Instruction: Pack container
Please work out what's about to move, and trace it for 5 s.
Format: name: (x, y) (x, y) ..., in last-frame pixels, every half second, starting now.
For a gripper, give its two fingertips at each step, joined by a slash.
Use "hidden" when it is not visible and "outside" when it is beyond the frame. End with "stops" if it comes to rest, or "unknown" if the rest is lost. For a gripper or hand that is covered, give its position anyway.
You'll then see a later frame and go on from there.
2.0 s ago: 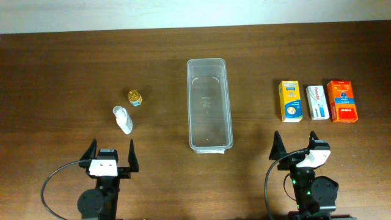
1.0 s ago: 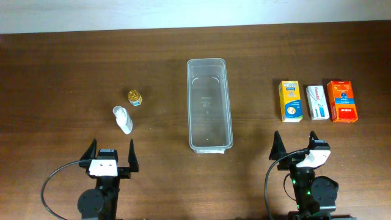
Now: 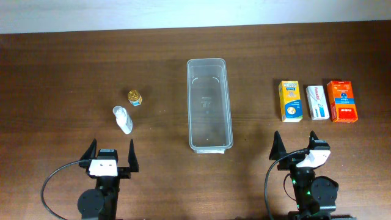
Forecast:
robot's right gripper: (277, 132)/(307, 133) (277, 132)/(307, 133) (277, 132)/(307, 133) (277, 132)/(307, 133) (277, 132)/(307, 133) (276, 129)/(307, 126) (293, 109)/(332, 109) (285, 89)/(319, 86) (277, 96)/(306, 93) (284, 94)/(312, 92) (323, 94)/(353, 95)

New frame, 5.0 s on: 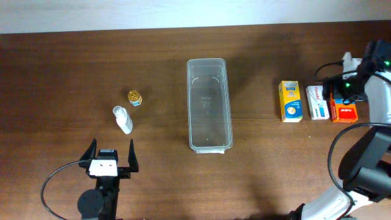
orange box: (342, 101) (342, 101) (342, 101) (342, 101) (343, 101) (341, 97) (336, 85) (331, 73) (294, 68) (250, 70) (216, 73)
robot's right gripper: (323, 94)/(353, 95) (327, 100)/(355, 100) (327, 101)/(355, 101) (328, 101)/(356, 101) (328, 102)/(354, 103) (327, 104)/(351, 105) (339, 98)/(351, 99) (337, 76)/(352, 77) (280, 70)/(294, 68) (230, 76)/(244, 73) (203, 78)/(218, 76)

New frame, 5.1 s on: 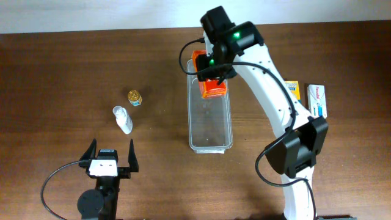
orange box: (210, 74) (208, 73) (206, 81) (206, 83) (206, 85) (206, 87) (206, 89) (206, 95) stops
robot's right gripper: (200, 76)/(215, 75) (197, 76)/(213, 75) (196, 83)/(212, 82) (196, 87)/(212, 87) (195, 90)/(211, 90) (196, 90)/(213, 89) (195, 88)/(212, 87) (196, 93)/(213, 92) (195, 88)/(212, 87) (201, 79)/(215, 78) (281, 61)/(304, 62)

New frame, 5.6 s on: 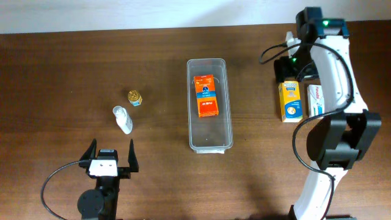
yellow and blue Woods box: (290, 101) (290, 101) (290, 101) (290, 101) (289, 102) (288, 101) (283, 85) (256, 76) (221, 79) (207, 83) (207, 87)
robot's right gripper: (277, 82)/(301, 80) (279, 94)/(301, 92) (276, 99)/(299, 97) (278, 100)/(301, 98) (277, 104)/(298, 102) (282, 104)/(293, 103) (280, 84)/(292, 84) (242, 77)/(255, 76) (205, 79)/(219, 77) (197, 84)/(210, 83) (198, 89)/(211, 88)

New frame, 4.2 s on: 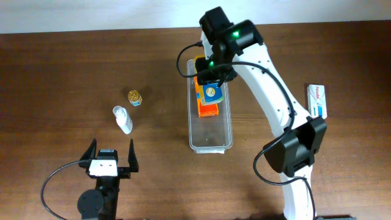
yellow and blue Woods box: (209, 80) (206, 86) (207, 88) (207, 91) (206, 92) (205, 92) stops
robot's right gripper: (199, 82)/(213, 80) (197, 87)/(210, 86) (199, 88)/(212, 87) (199, 92)/(212, 91) (197, 91)/(212, 90) (195, 91)/(210, 91) (194, 91)/(209, 91) (203, 61)/(224, 62) (269, 42)/(296, 45) (304, 83)/(331, 86) (316, 94)/(343, 97)

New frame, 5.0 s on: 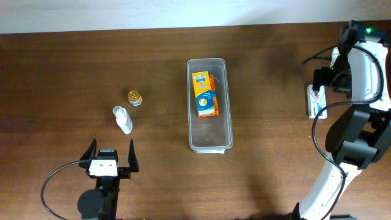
white Panadol box: (317, 101) (317, 101) (317, 101) (317, 101) (317, 101) (318, 102) (317, 103) (313, 90) (276, 74) (237, 72) (217, 75)
robot's right gripper: (316, 94)/(343, 97) (311, 93)/(339, 94) (309, 99)/(334, 101) (304, 102)/(328, 105) (304, 104)/(325, 107) (308, 105)/(322, 107) (310, 105)/(320, 107) (304, 92)/(314, 94) (269, 75)/(277, 77) (228, 74)/(235, 77) (210, 78)/(217, 80)

